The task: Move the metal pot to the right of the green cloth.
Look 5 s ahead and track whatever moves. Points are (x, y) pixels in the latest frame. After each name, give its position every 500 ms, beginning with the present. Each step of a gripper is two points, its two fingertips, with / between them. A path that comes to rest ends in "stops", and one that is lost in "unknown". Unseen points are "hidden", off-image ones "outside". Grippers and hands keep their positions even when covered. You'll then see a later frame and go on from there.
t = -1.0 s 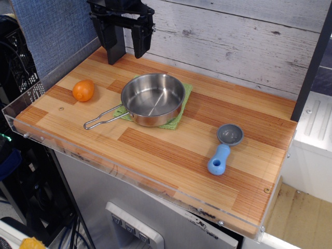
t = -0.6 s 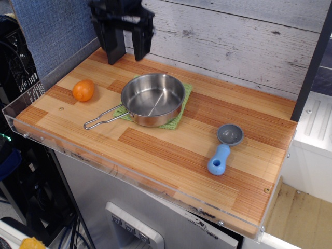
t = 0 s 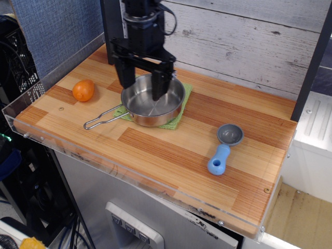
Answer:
metal pot with wire handle: (151, 101) (151, 101) (149, 106) (149, 107) (149, 106) (146, 104) (143, 102) (137, 99) (116, 89) (144, 81) (169, 83)
black robot gripper: (127, 87)/(158, 100) (137, 98)/(166, 111) (139, 106)/(167, 119) (145, 104)/(172, 118) (152, 100)/(181, 115) (154, 103)/(175, 116) (156, 107)/(170, 116) (154, 108)/(162, 113) (134, 94)/(142, 99) (162, 89)/(169, 93) (187, 93)/(195, 98)

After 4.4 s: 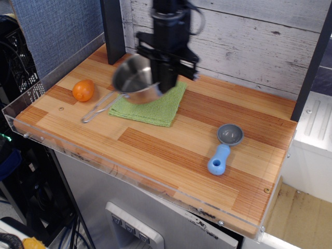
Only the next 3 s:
metal pot with wire handle: (139, 80) (164, 83) (189, 85) (202, 92) (205, 99) (206, 100) (208, 102)
black robot gripper: (157, 88)/(164, 92) (182, 92)/(190, 97) (207, 96)/(215, 101) (217, 106)/(225, 111) (209, 102)/(219, 109) (185, 74)/(206, 83) (162, 46)/(192, 57)

